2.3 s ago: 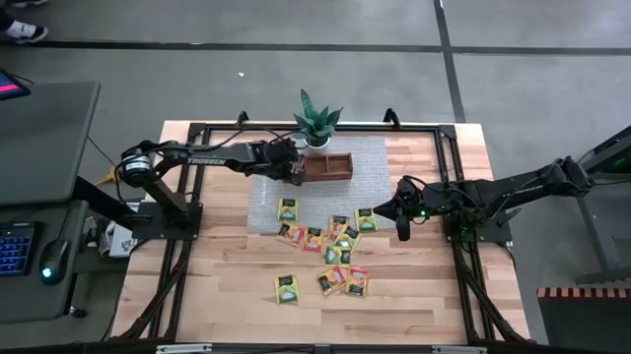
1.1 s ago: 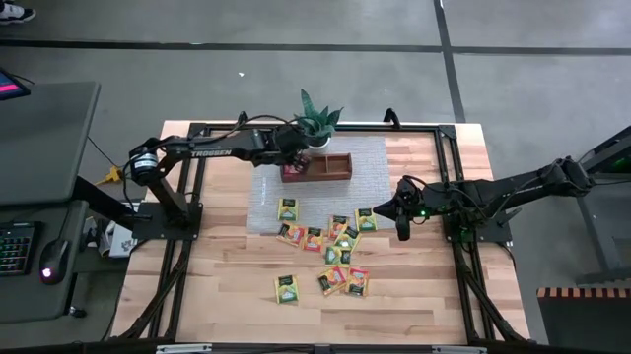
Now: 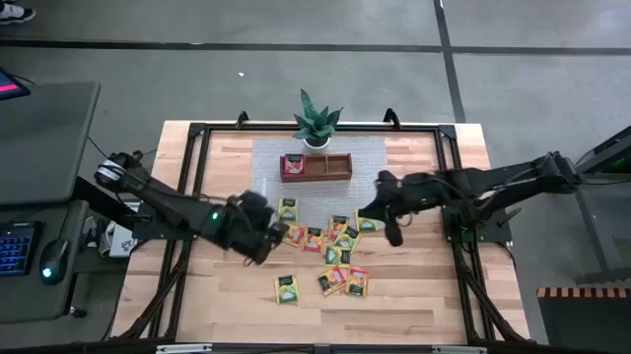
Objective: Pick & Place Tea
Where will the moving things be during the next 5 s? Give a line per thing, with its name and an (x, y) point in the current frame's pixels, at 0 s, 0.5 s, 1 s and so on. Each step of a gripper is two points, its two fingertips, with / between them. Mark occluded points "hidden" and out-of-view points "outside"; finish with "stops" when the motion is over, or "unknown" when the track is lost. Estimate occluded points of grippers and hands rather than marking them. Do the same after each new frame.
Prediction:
robot's left gripper: (274, 208)/(274, 208) (254, 221)/(254, 221) (250, 230)/(250, 230) (252, 239)/(252, 239) (253, 245)/(253, 245) stops
robot's right gripper: (358, 217)/(358, 216) (322, 228)/(323, 227) (286, 219)/(286, 218) (289, 233)/(290, 230) (283, 229)/(285, 216) (284, 234)/(285, 222) (284, 238)/(287, 223) (284, 239)/(288, 224) (288, 239)/(292, 227) (289, 235)/(289, 234) (282, 224)/(282, 224)

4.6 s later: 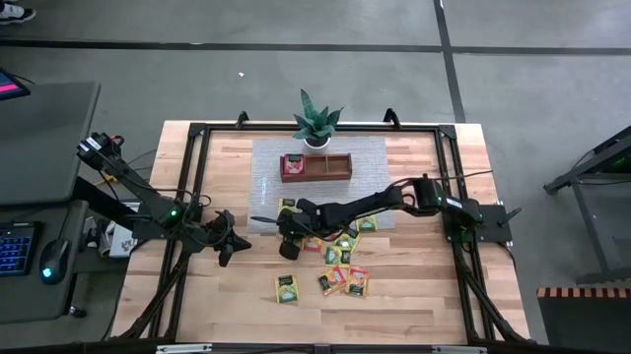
orange tea packet: hidden hidden (277, 206) (269, 210) (264, 213) (264, 213) (265, 213) (266, 211) (267, 210) (270, 211) (274, 214)
robot's left gripper: (251, 247)/(251, 247) (254, 243)/(254, 243) (258, 224)/(258, 224) (257, 221)/(256, 227) (256, 212)/(256, 225) (260, 207)/(260, 219) (264, 209)/(262, 221) (263, 203)/(262, 213) (263, 206)/(263, 209) (263, 208)/(263, 208) (265, 214)/(265, 214)
robot's right gripper: (287, 235)/(287, 235) (280, 221)/(280, 221) (278, 208)/(278, 208) (270, 210)/(270, 210) (266, 212)/(266, 212) (267, 211)/(267, 211) (267, 207)/(267, 207) (265, 206)/(265, 206) (265, 206)/(265, 206) (263, 208)/(263, 207) (269, 197)/(273, 189)

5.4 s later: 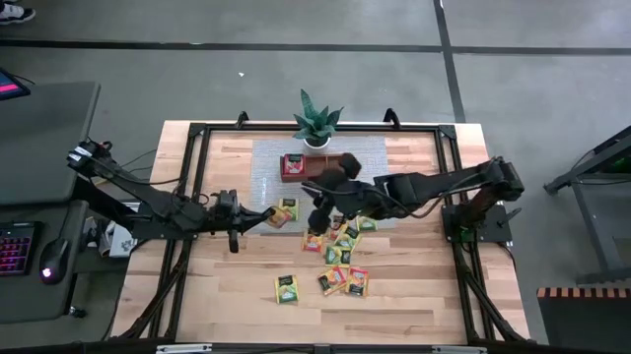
orange tea packet: (278, 216) (285, 210) (295, 206) (299, 202) (300, 202) (300, 202) (300, 201) (302, 196) (307, 186) (311, 176) (315, 165)
robot's left gripper: (267, 218)/(267, 218) (273, 209)/(273, 209) (289, 205)/(289, 205) (292, 198)/(292, 198) (292, 198)/(292, 198) (291, 198)/(291, 198) (291, 199)/(291, 199) (291, 197)/(291, 197) (282, 184)/(283, 196) (255, 173)/(260, 188) (259, 192)/(264, 204)
robot's right gripper: (304, 190)/(308, 181) (299, 207)/(300, 197) (305, 204)/(305, 195) (306, 194)/(307, 185) (305, 198)/(305, 189) (298, 206)/(298, 197) (297, 205)/(297, 198) (296, 196)/(296, 196) (301, 193)/(301, 193) (310, 178)/(310, 178) (317, 162)/(317, 162)

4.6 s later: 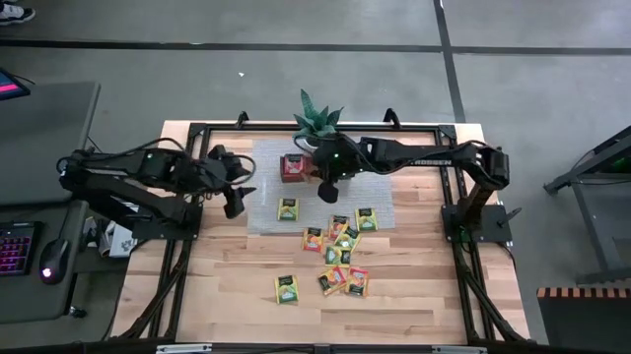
robot's left gripper: (252, 173)/(257, 188) (262, 196)/(266, 208) (264, 195)/(269, 206) (265, 194)/(269, 205) (265, 194)/(270, 205) (265, 196)/(270, 207) (265, 198)/(269, 209) (265, 200)/(269, 212) (263, 200)/(267, 213) (263, 201)/(267, 214) (263, 206)/(267, 219)
robot's right gripper: (312, 175)/(312, 175) (317, 157)/(317, 157) (314, 158)/(314, 158) (314, 161)/(314, 161) (315, 158)/(315, 158) (314, 158)/(315, 155) (310, 162)/(312, 156) (307, 184)/(308, 177) (306, 187)/(308, 180) (314, 174)/(316, 166) (320, 216)/(321, 206)

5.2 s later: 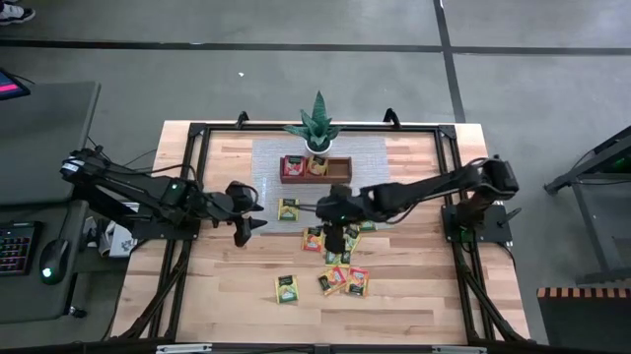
red tea packet: (313, 239) (313, 239) (313, 239) (312, 238) (312, 238) (312, 237) (311, 237) hidden (295, 208) (292, 194) (291, 175)
robot's right gripper: (317, 228)/(318, 219) (318, 247)/(319, 239) (317, 244)/(319, 227) (319, 243)/(321, 227) (320, 240)/(322, 231) (323, 237)/(324, 234) (320, 231)/(320, 231) (309, 224)/(309, 224) (311, 206)/(311, 206) (316, 181)/(316, 181) (319, 158)/(319, 158)

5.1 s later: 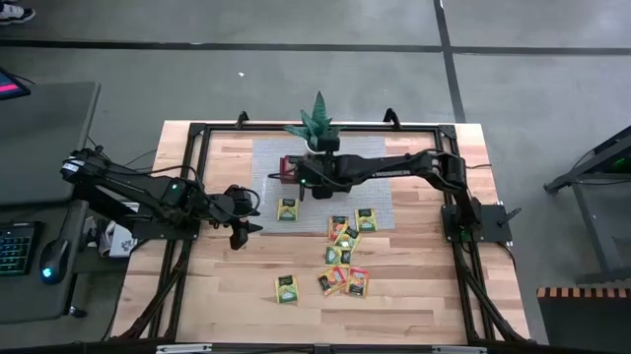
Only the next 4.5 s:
robot's right gripper: (320, 160)/(320, 160) (323, 163)/(323, 163) (325, 162)/(325, 162) (321, 168)/(321, 168) (319, 171)/(319, 167) (321, 189)/(322, 176) (331, 224)/(330, 213) (342, 225)/(342, 211) stops

